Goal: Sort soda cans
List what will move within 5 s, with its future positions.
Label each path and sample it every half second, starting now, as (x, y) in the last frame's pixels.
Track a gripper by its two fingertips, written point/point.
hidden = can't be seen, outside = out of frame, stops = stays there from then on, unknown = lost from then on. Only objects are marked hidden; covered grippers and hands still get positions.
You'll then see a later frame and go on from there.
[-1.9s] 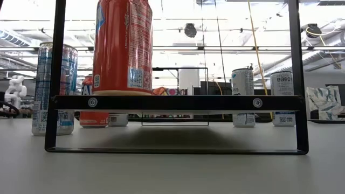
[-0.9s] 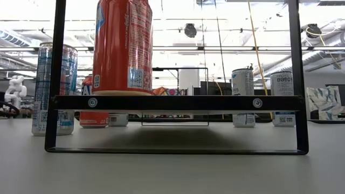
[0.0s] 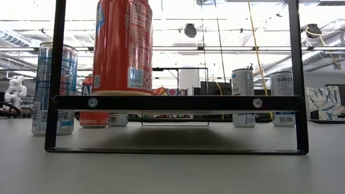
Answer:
red Fanta can: hidden (223, 0) (211, 2) (207, 8) (208, 10) (206, 11) stops
right gripper: outside (229, 0)/(219, 11) (217, 0)/(210, 20) (213, 0)/(208, 27) (215, 0)/(210, 29) (212, 0)/(208, 30) (214, 0)/(209, 30) (213, 0)/(208, 30) (213, 0)/(208, 30) (213, 0)/(208, 31) (219, 0)/(213, 34)

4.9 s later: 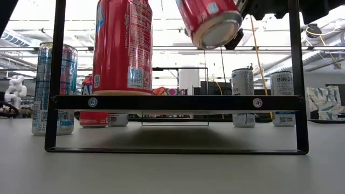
red Fanta can: (205, 10) (205, 8) (208, 8) (202, 15) (195, 25) (188, 35) (185, 39) (184, 41) (183, 42) stops
left gripper: outside outside outside (174, 8)/(205, 0) (169, 12)/(201, 0) (162, 19)/(193, 4) (160, 21)/(191, 7) (160, 22)/(190, 8) (159, 22)/(189, 9) (158, 15)/(187, 5) (157, 5)/(186, 0)
right gripper: (216, 0)/(211, 33) (232, 0)/(223, 35) (250, 0)/(235, 28) (256, 0)/(238, 28) (256, 0)/(237, 29) (256, 0)/(237, 30) (256, 0)/(237, 31) (256, 0)/(238, 31) (256, 0)/(238, 31) (251, 0)/(234, 33) (245, 0)/(230, 36)

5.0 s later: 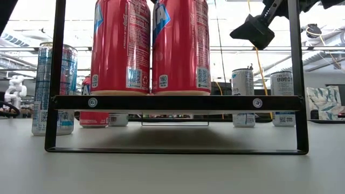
red Fanta can: (181, 43) (181, 43) (182, 43) (182, 43) (182, 43) (181, 43) (180, 43) (180, 43) (178, 43) (174, 42) (174, 42)
right gripper: (245, 0)/(230, 36) (224, 10)/(216, 34) (203, 20)/(203, 33) (194, 24)/(197, 32) (193, 22)/(196, 31) (192, 19)/(194, 30) (193, 19)/(196, 28) (204, 31)/(208, 32) (204, 38)/(209, 38) (202, 26)/(207, 29) (207, 17)/(210, 25)

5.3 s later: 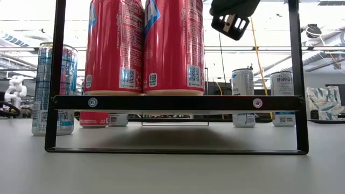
left gripper: outside outside outside outside outside outside outside (84, 51)/(126, 51) (84, 68)/(124, 68) (84, 81)/(116, 81) (82, 88)/(108, 88)
right gripper: (211, 12)/(212, 23) (205, 13)/(208, 22) (198, 12)/(204, 19) outside outside outside outside (248, 0)/(254, 3) (243, 0)/(251, 3) stops

